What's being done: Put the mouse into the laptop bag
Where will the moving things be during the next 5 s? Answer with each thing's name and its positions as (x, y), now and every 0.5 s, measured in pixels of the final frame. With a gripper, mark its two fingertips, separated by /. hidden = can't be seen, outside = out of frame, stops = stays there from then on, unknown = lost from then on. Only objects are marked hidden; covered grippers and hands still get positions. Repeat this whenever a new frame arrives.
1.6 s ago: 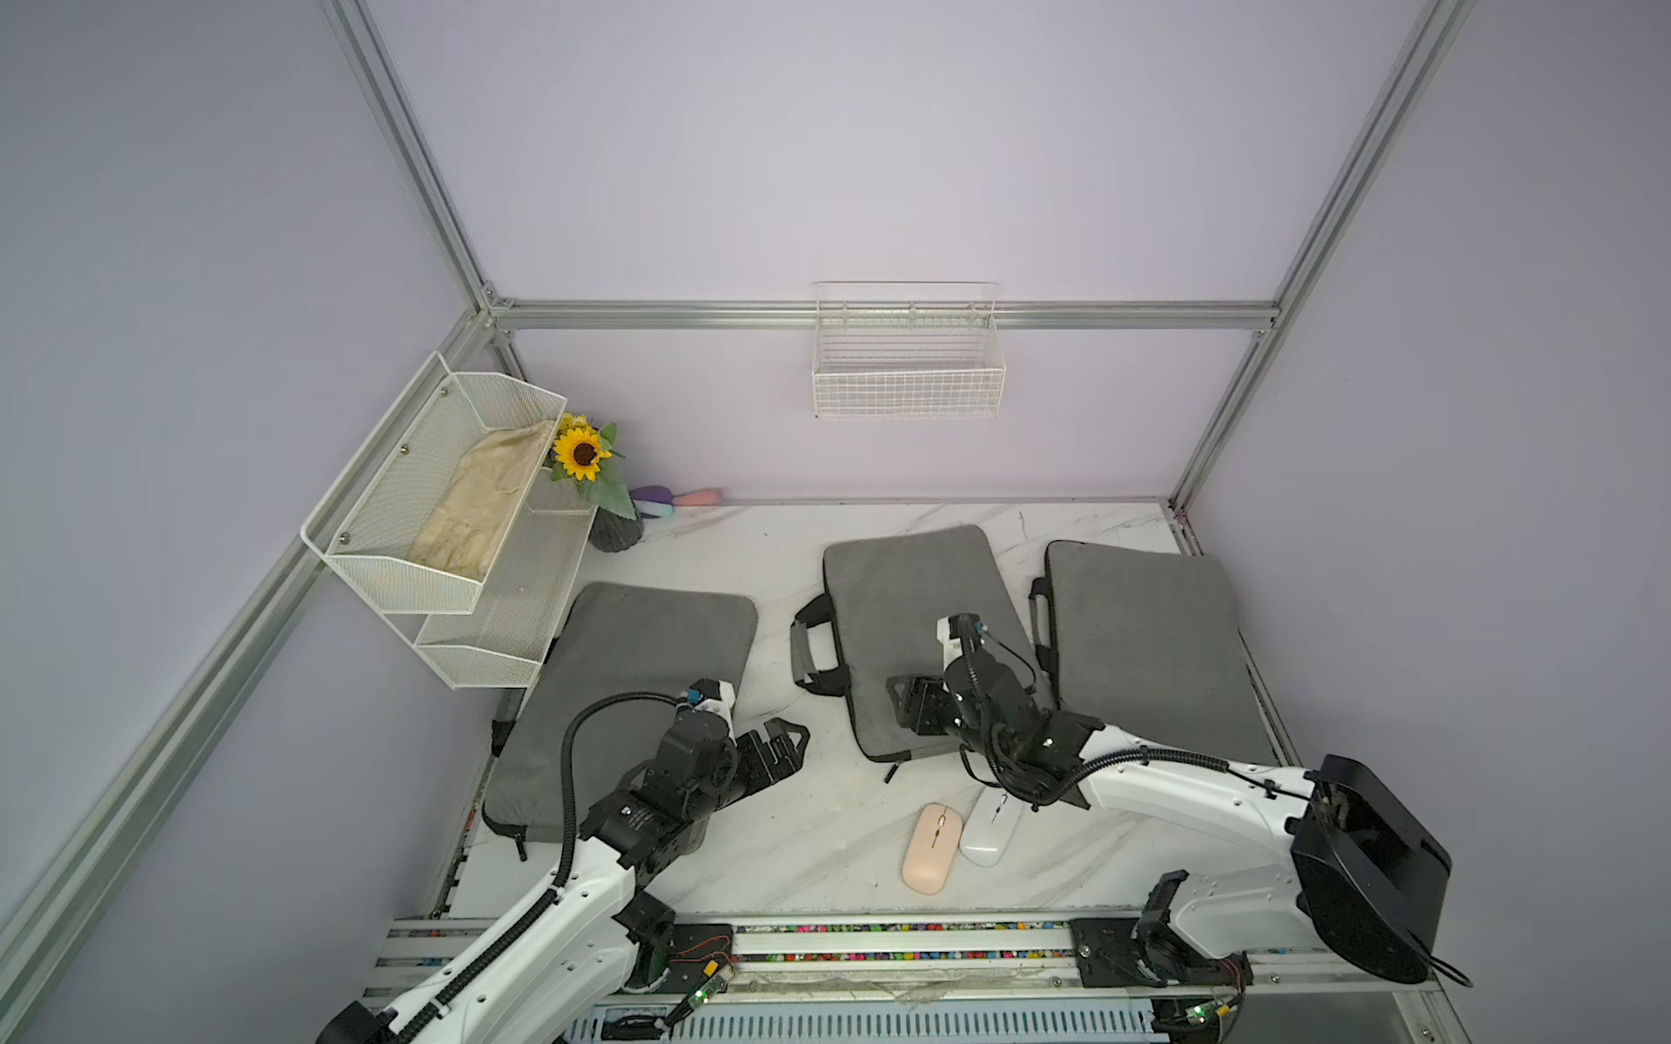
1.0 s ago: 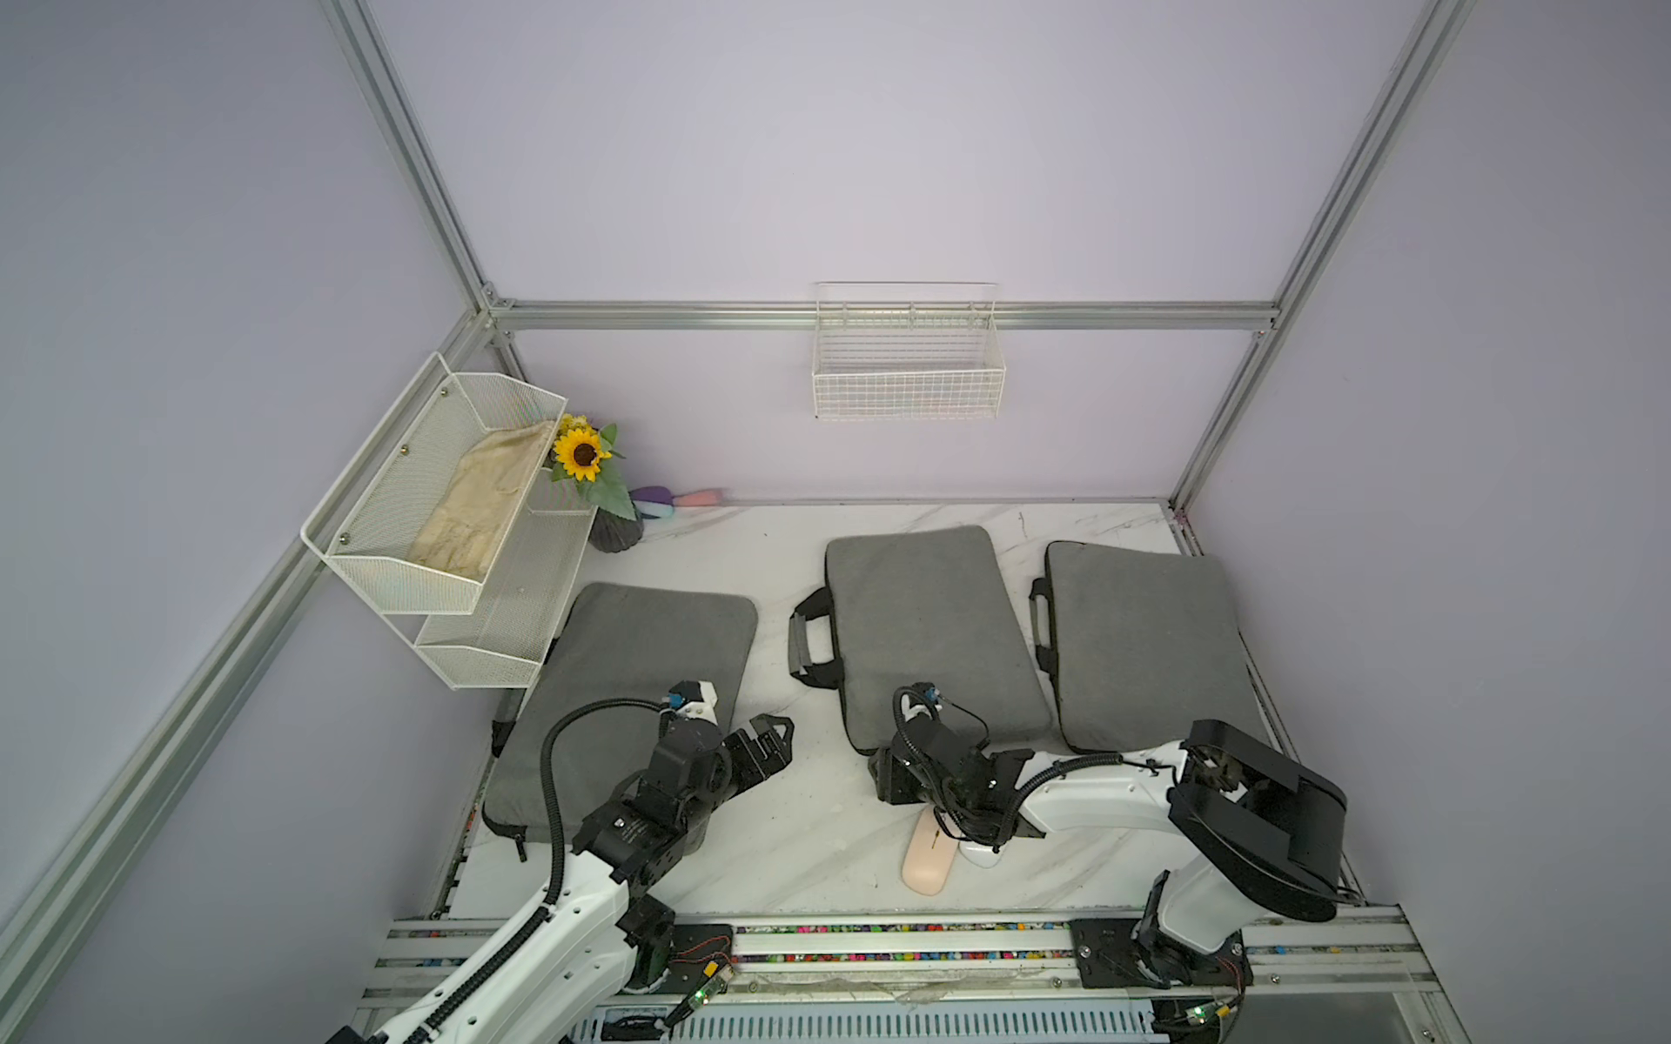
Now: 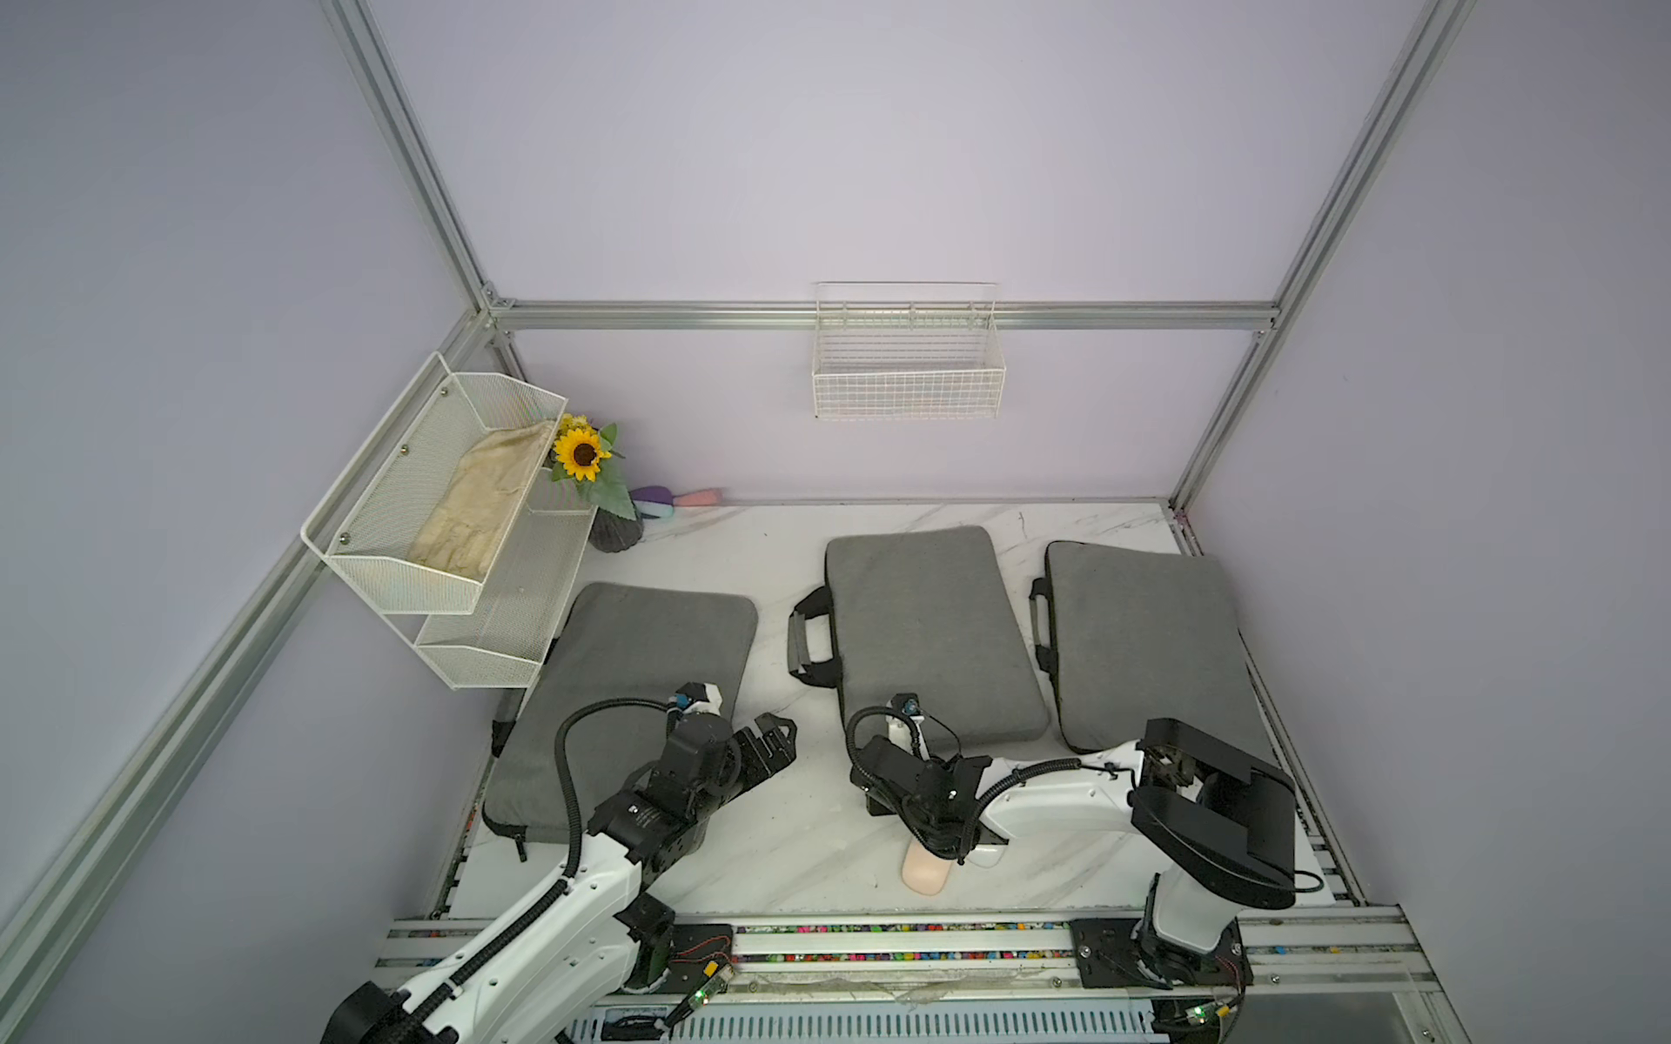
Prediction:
grey laptop bag: (932, 637) (932, 638) (932, 639) (936, 629) (942, 613) (945, 600) (945, 600) (941, 599) (917, 592) (894, 585) (886, 582)
robot's left gripper: (745, 757)/(794, 726) (804, 749)/(851, 724) (869, 709)/(877, 705) (870, 704)/(874, 702) (861, 719)/(878, 709) (813, 712)/(860, 679) (798, 627)/(845, 597) (822, 573)/(850, 558) (786, 592)/(788, 591) (805, 657)/(846, 635) (822, 687)/(875, 664)
robot's right gripper: (883, 768)/(883, 768) (904, 767)/(905, 767) (894, 770)/(895, 770) (864, 768)/(865, 768) (918, 735)/(919, 735) (957, 717)/(958, 717) (953, 730)/(954, 731) (942, 731)/(943, 731) (938, 714)/(939, 714) (990, 675)/(991, 675) (990, 675)/(991, 676)

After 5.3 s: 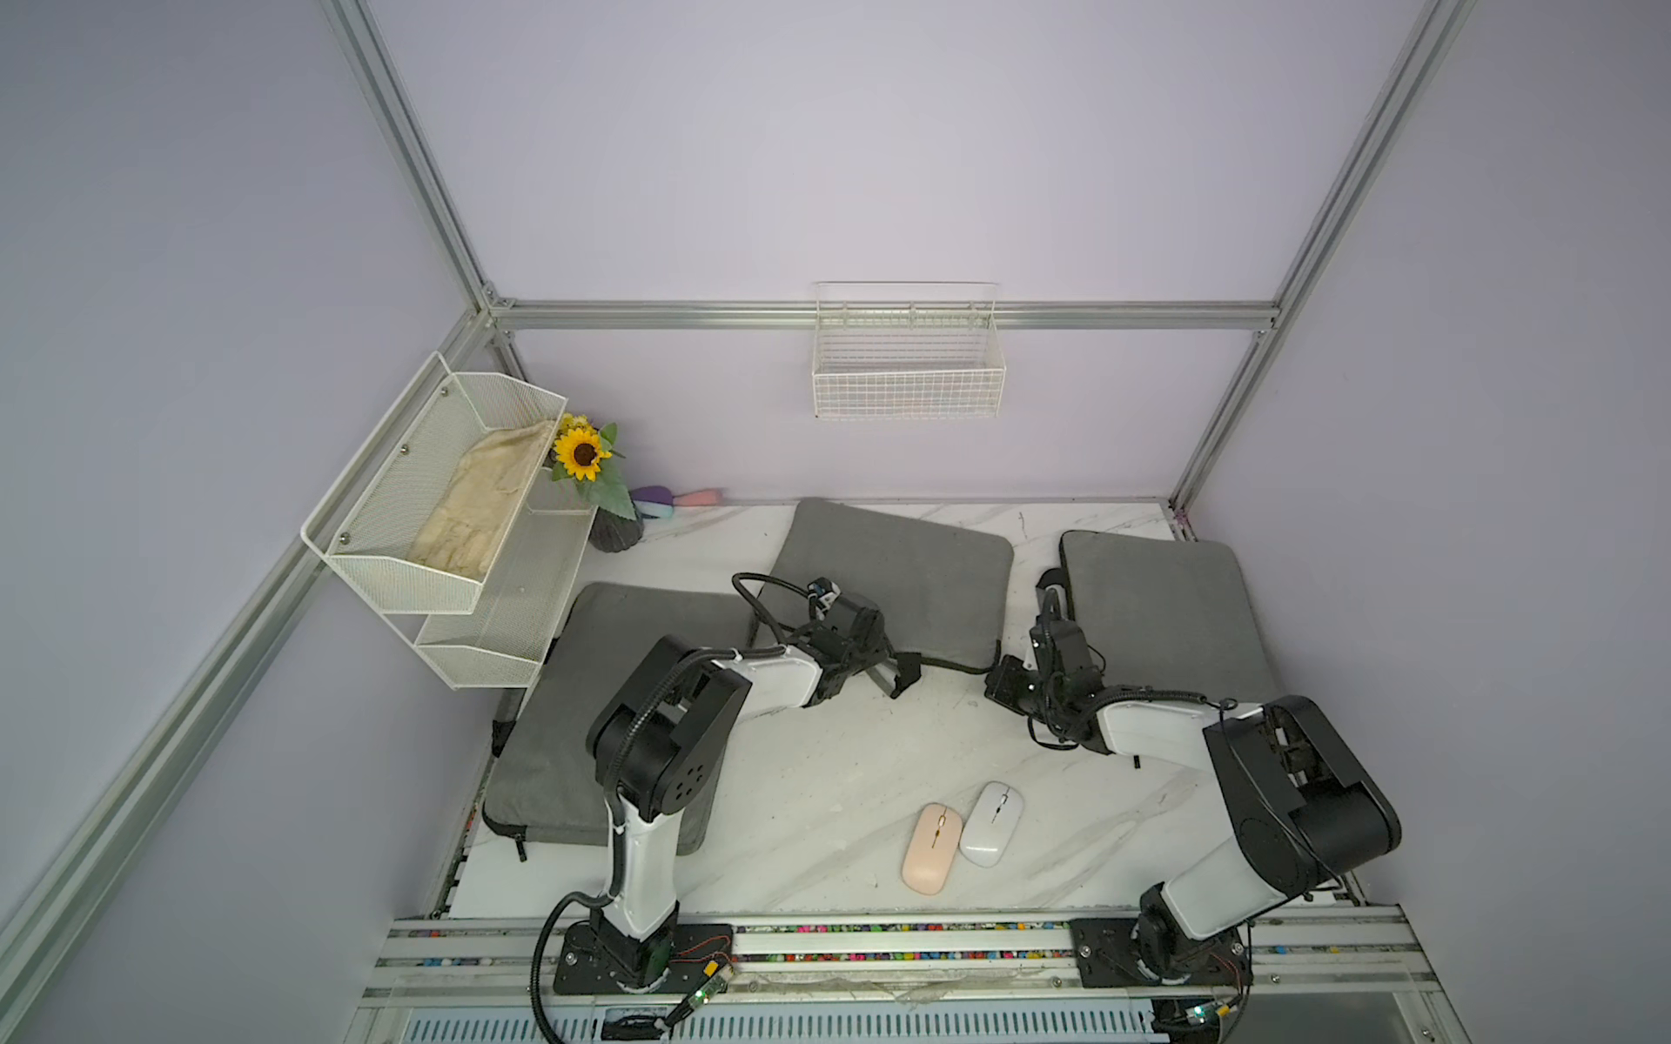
grey laptop bag: (888, 582) (895, 590) (894, 605) (884, 615) (881, 619) (895, 620) (907, 626) (915, 624) (927, 600) stops
robot's left gripper: (852, 650)/(883, 634) (871, 642)/(878, 638) (867, 669)/(873, 665) (839, 703)/(886, 673) (739, 725)/(788, 685) (797, 687)/(814, 675) (810, 691)/(828, 681) (807, 694)/(820, 686) (829, 722)/(871, 699) (786, 704)/(832, 673) (838, 667)/(843, 664)
robot's right gripper: (988, 678)/(989, 678) (950, 701)/(951, 701) (948, 707)/(949, 708) (1003, 684)/(1004, 684) (1007, 687)/(1008, 688) (974, 694)/(974, 694) (876, 724)/(876, 724) (865, 736)/(866, 736) (941, 692)/(942, 692) (935, 695)/(936, 695) (873, 714)/(874, 714)

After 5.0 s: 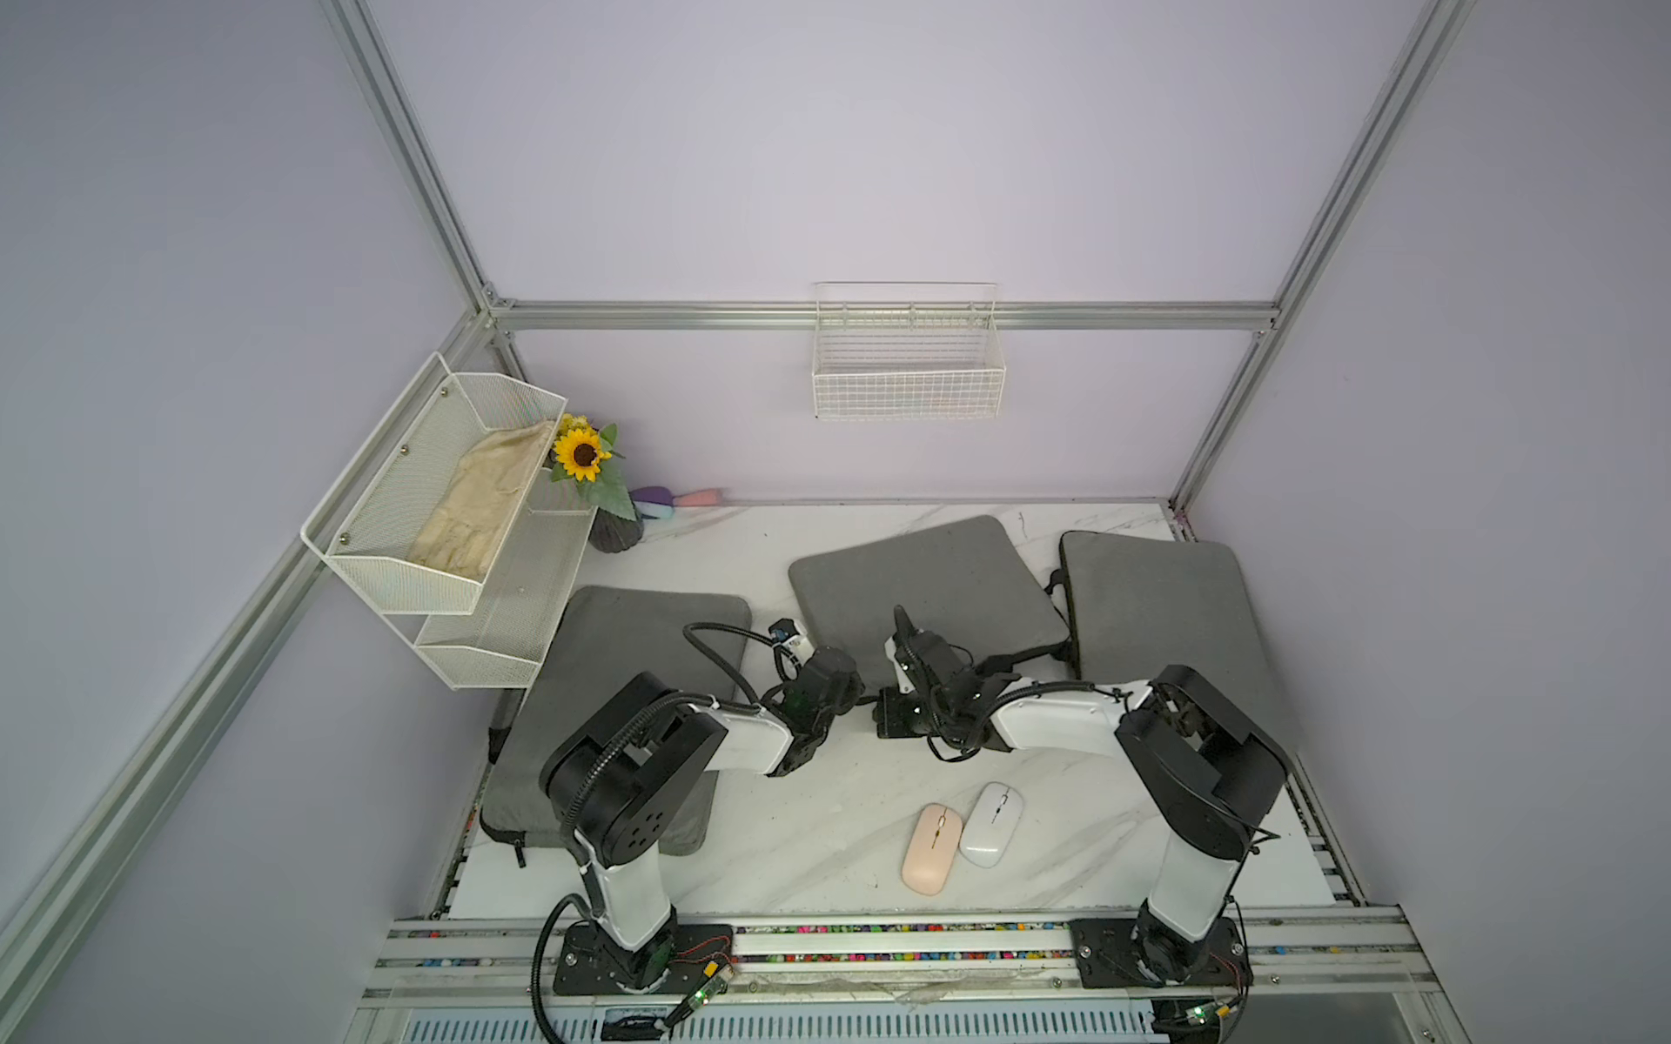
grey laptop bag: (927, 603) (916, 619) (918, 594) (919, 585) (919, 585) (890, 606) (869, 619) (878, 622) (891, 627) (901, 632) (869, 632)
robot's left gripper: (838, 667)/(843, 664) (831, 686)/(835, 683) (814, 721)/(850, 693) (792, 695)/(839, 663) (836, 644)/(864, 628) (827, 667)/(830, 665) (822, 691)/(824, 690) (820, 691)/(823, 689) (821, 693)/(823, 691) (820, 692)/(822, 691) (819, 708)/(821, 706)
robot's right gripper: (873, 714)/(874, 714) (848, 734)/(849, 734) (916, 709)/(916, 710) (933, 707)/(933, 707) (931, 708)/(931, 708) (923, 715)/(924, 715) (919, 734)/(919, 735) (909, 745)/(910, 745) (915, 770)/(916, 769) (865, 782)/(866, 782) (886, 764)/(886, 764)

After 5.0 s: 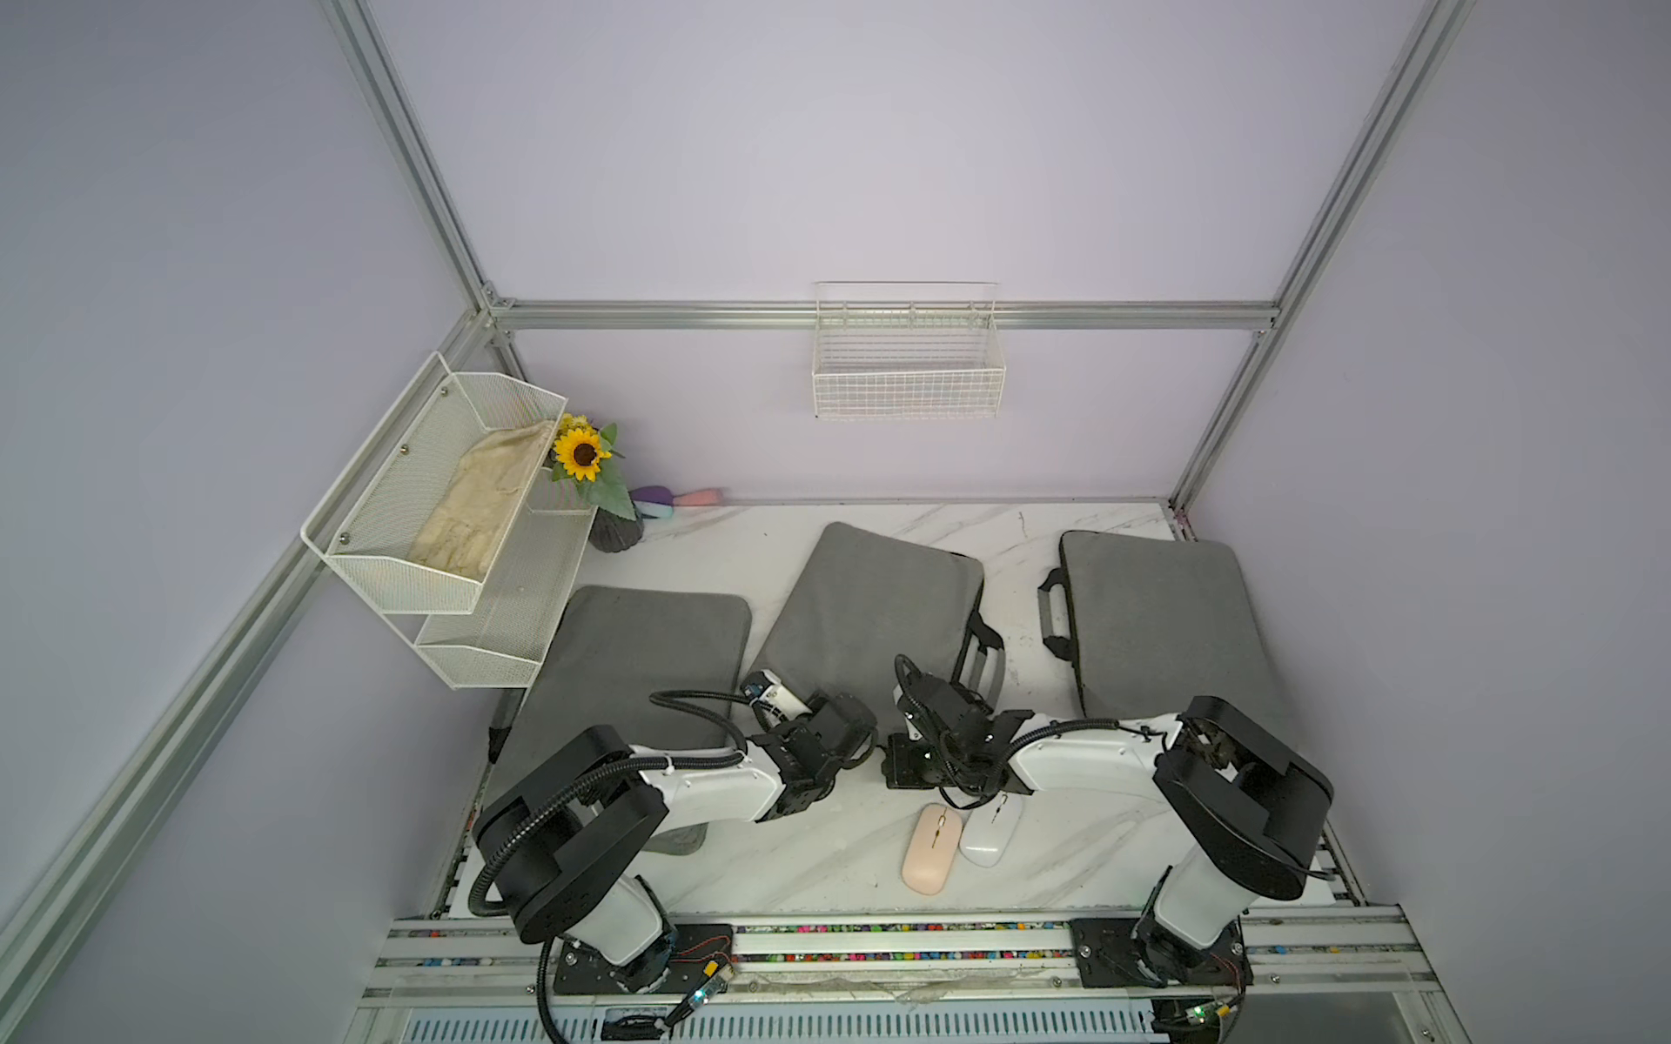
robot's left gripper: (819, 708)/(821, 706) (825, 714)/(828, 712) (831, 711)/(833, 709) (827, 711)/(829, 709) (790, 723)/(833, 675) (760, 717)/(819, 680) (751, 705)/(815, 673) (762, 698)/(825, 668) (767, 695)/(827, 664) stops
robot's right gripper: (886, 764)/(886, 764) (918, 745)/(918, 745) (906, 760)/(906, 760) (878, 764)/(878, 764) (894, 741)/(942, 741) (929, 772)/(988, 787) (959, 786)/(1021, 807) (981, 794)/(1040, 816) (968, 814)/(1029, 837) (960, 789)/(1009, 802) (956, 827)/(1003, 833)

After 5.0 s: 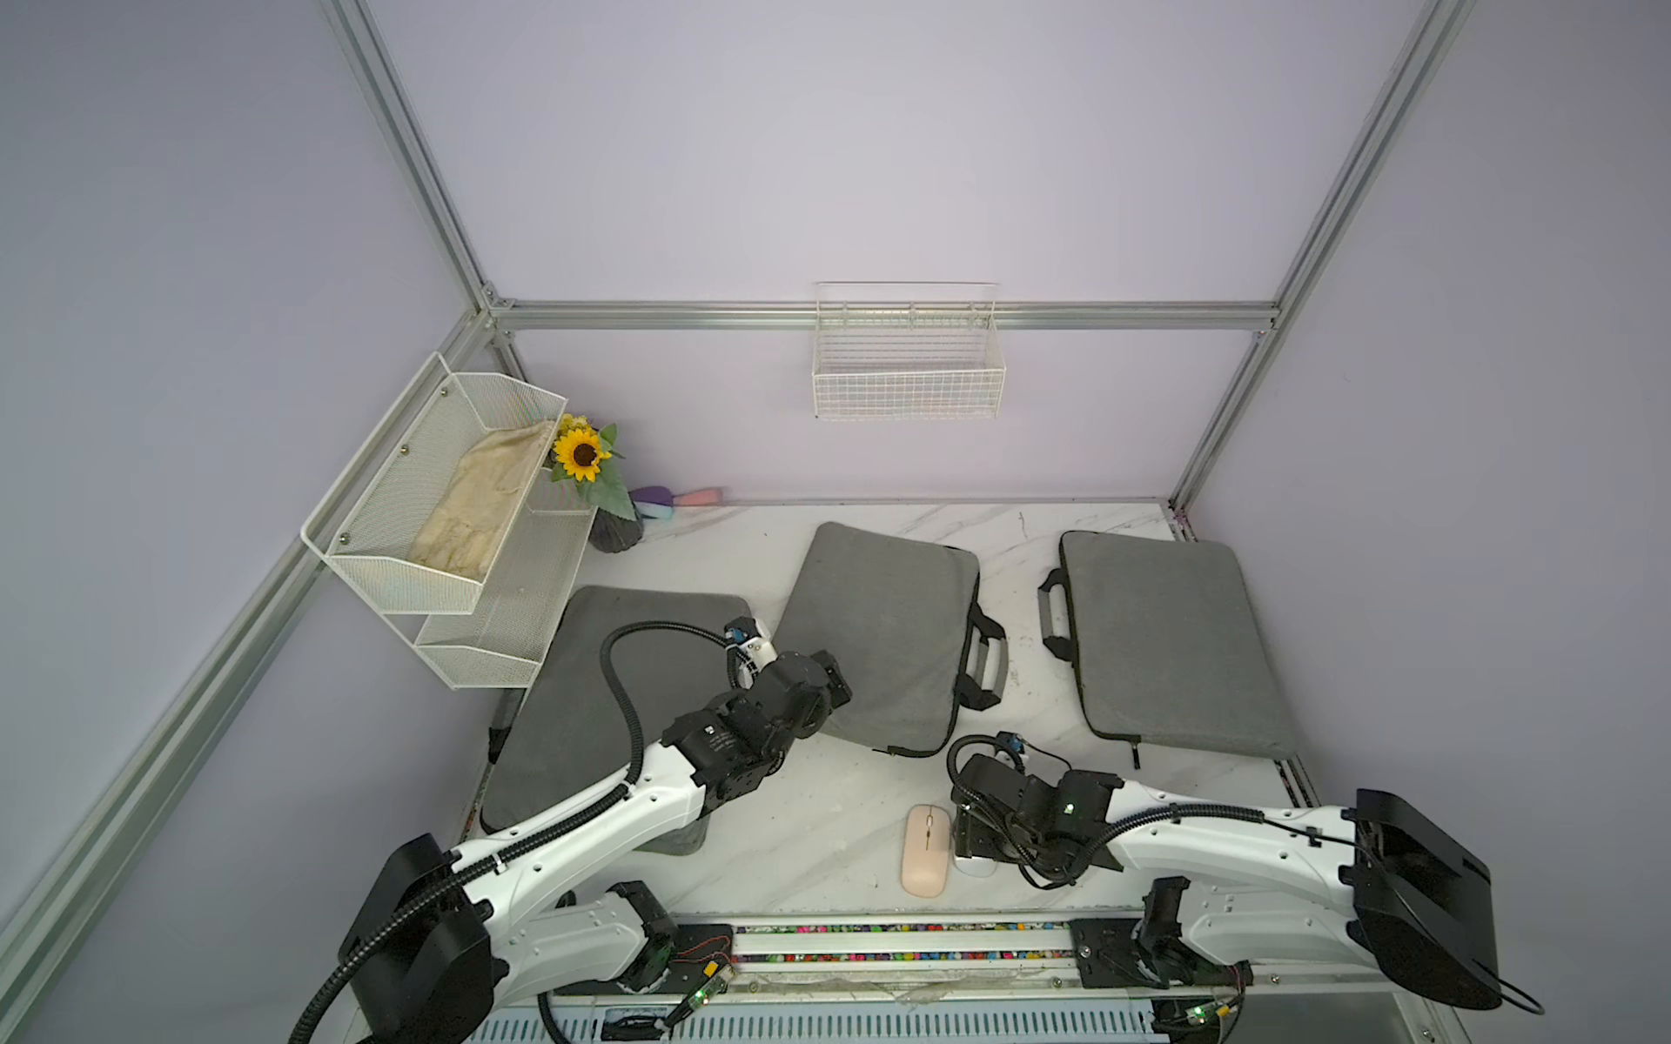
white computer mouse: (977, 833) (974, 833) (974, 835) (1027, 747) (1081, 659) (1097, 624) stops
robot's left gripper: (775, 692)/(834, 662) (781, 690)/(841, 662) (790, 700)/(851, 678) (843, 690)/(906, 687) (990, 626)/(1037, 636) (972, 645)/(1006, 656) (971, 646)/(1022, 661) (967, 627)/(1003, 634) (966, 642)/(994, 649) (983, 655)/(1002, 661) (978, 647)/(988, 649)
robot's right gripper: (956, 827)/(1003, 833) (953, 826)/(995, 830) (950, 820)/(990, 824) (1010, 614)/(1045, 631) (1103, 588)/(1135, 610) (1090, 587)/(1120, 608) (1084, 594)/(1114, 615) stops

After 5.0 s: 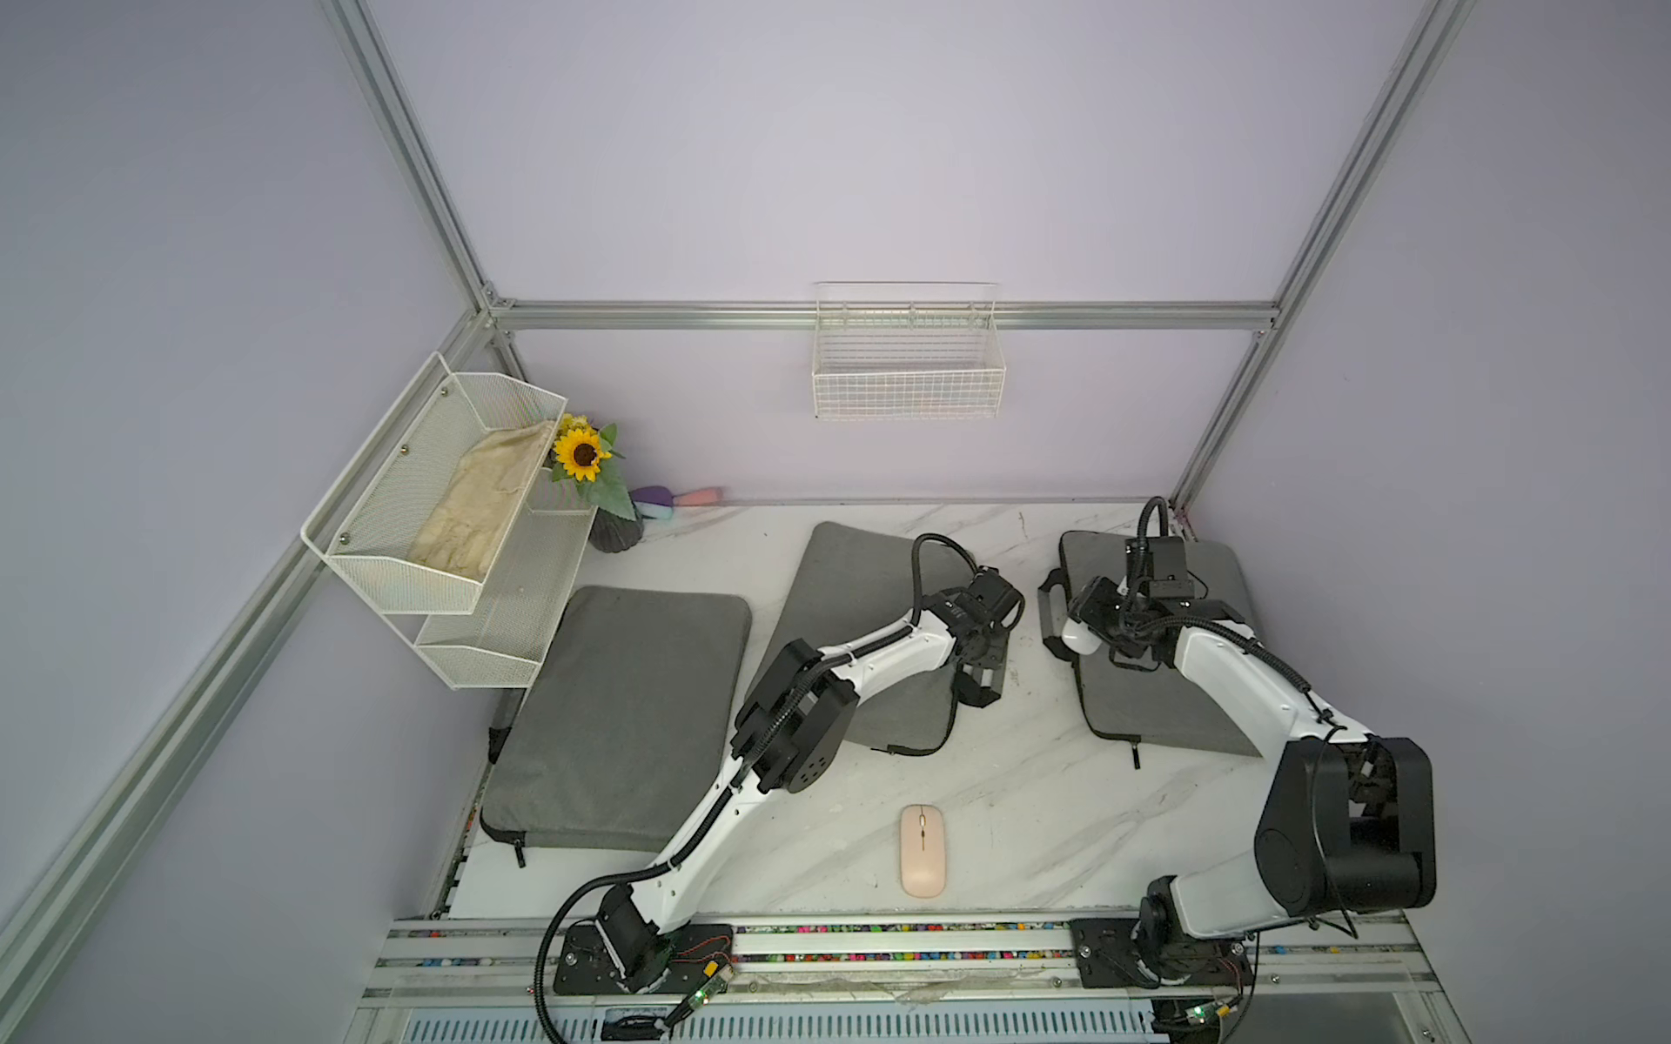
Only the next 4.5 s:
grey laptop bag: (867, 634) (867, 634) (867, 634) (874, 643) (881, 651) (885, 659) stops
robot's left gripper: (978, 647)/(988, 649) (974, 644)/(991, 648) (972, 655)/(988, 660) (975, 658)/(976, 658) (985, 574)/(986, 574) (983, 588)/(985, 588) (982, 590)/(983, 590) (949, 589)/(951, 589) (925, 607)/(979, 609) (797, 683)/(855, 672)
robot's right gripper: (1077, 601)/(1107, 621) (1075, 601)/(1105, 621) (1075, 600)/(1105, 619) (1063, 600)/(1091, 620) (1015, 610)/(1038, 632) (961, 623)/(983, 642) (958, 607)/(986, 630) (979, 611)/(1016, 640) (1001, 627)/(1036, 654) (972, 653)/(992, 666)

